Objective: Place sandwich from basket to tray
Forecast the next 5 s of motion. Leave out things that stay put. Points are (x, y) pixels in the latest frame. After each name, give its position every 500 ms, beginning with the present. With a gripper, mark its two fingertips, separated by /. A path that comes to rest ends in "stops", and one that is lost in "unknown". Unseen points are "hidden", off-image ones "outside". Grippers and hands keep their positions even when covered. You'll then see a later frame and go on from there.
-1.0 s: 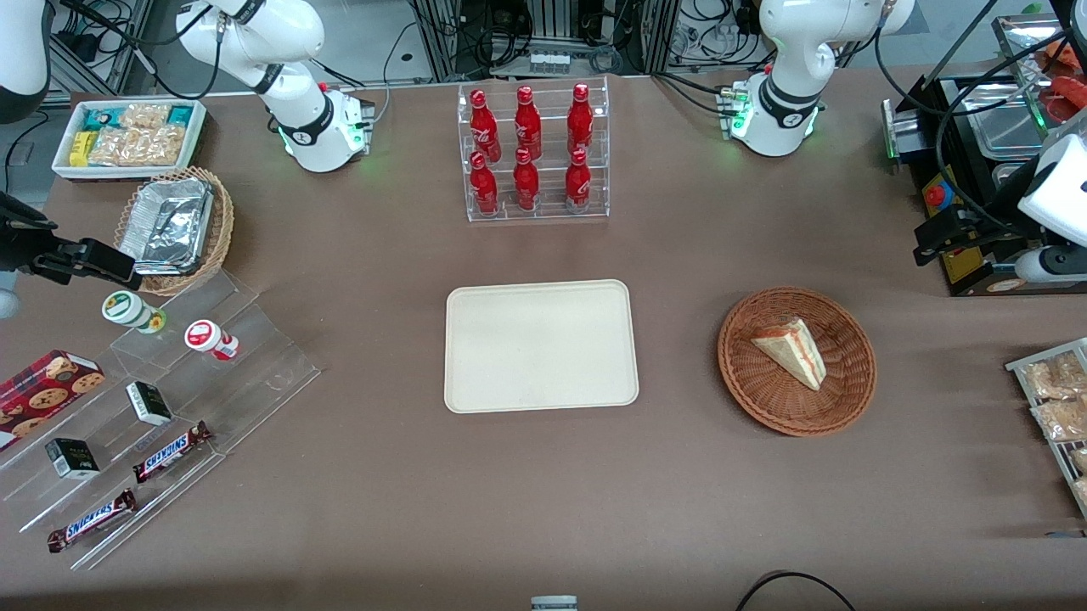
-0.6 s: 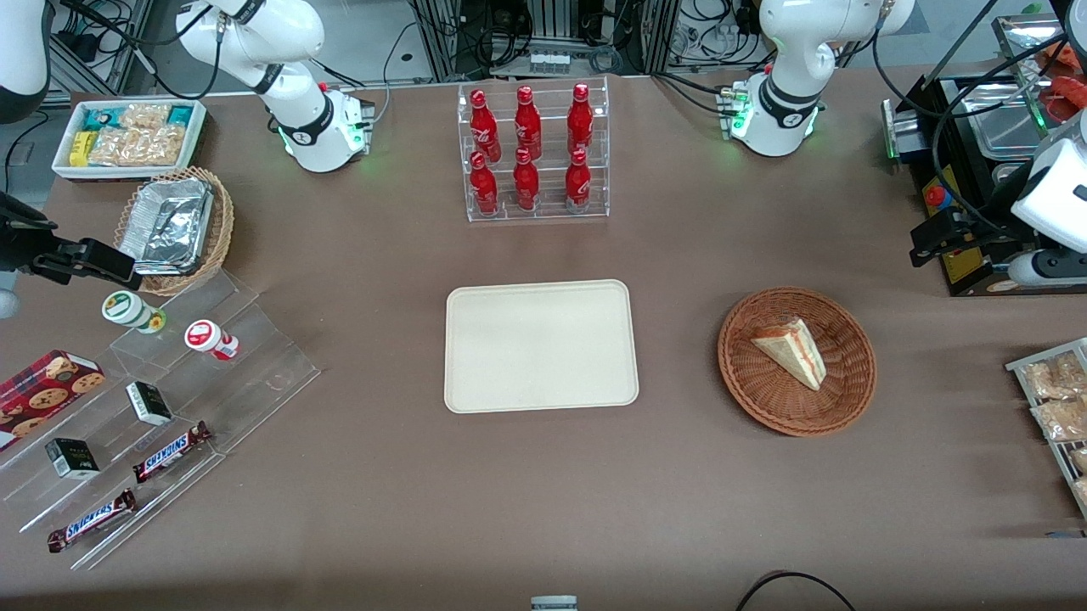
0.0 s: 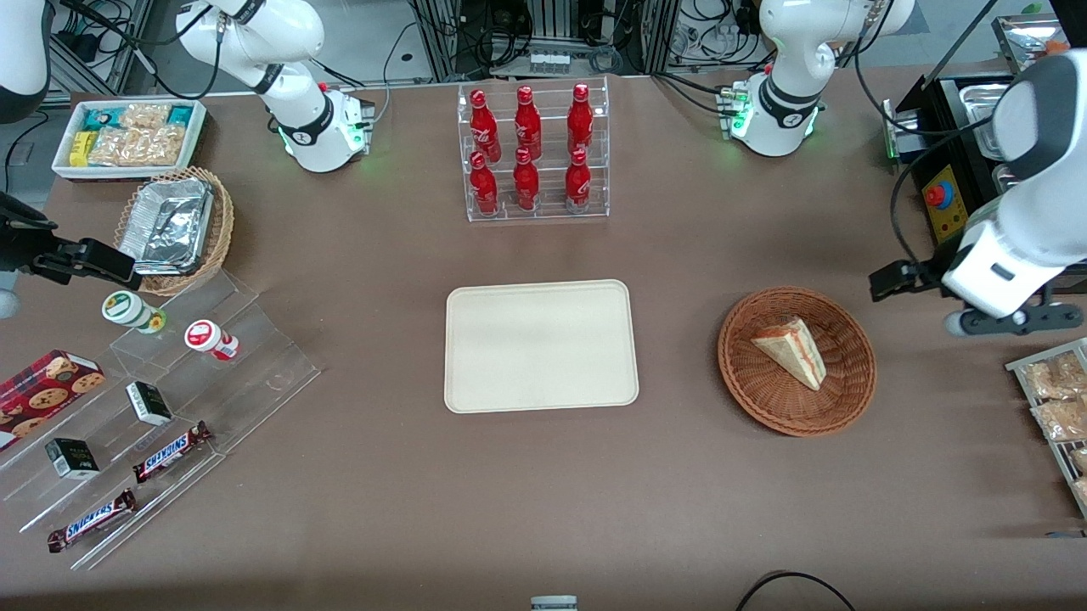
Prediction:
triangular sandwich: (791, 351) (791, 351) (791, 351) (791, 351) (791, 351) (782, 353) (769, 355) (756, 356) (647, 356) (560, 344) (545, 341)
gripper: (875, 296)/(938, 291) (821, 332)/(870, 311) (797, 338)/(836, 313) (781, 340)/(819, 316) (776, 348)/(811, 325) (781, 347)/(799, 335) (800, 332)/(811, 325) (757, 336)/(766, 332) (632, 331)/(641, 331) (551, 320)/(559, 320) (544, 324)/(552, 324)

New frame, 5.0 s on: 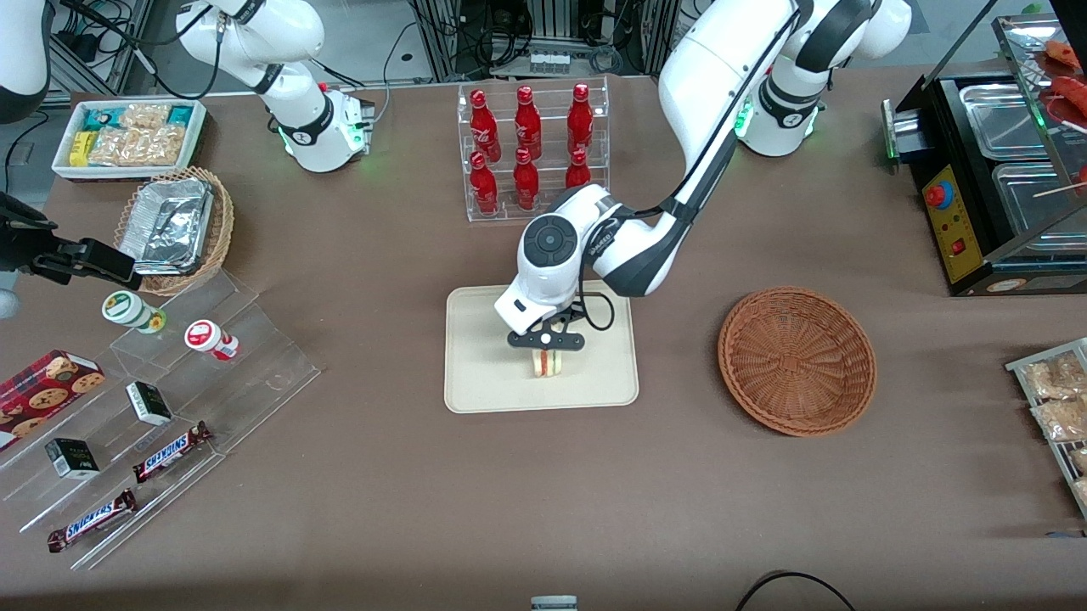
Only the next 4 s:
gripper: (544, 324)/(551, 324) (543, 322)/(550, 323) (535, 323)/(561, 324) (520, 325)/(567, 326) (577, 315)/(632, 307) (732, 274)/(795, 267) (868, 256)/(937, 255) (875, 262)/(944, 262) (862, 268)/(933, 270)

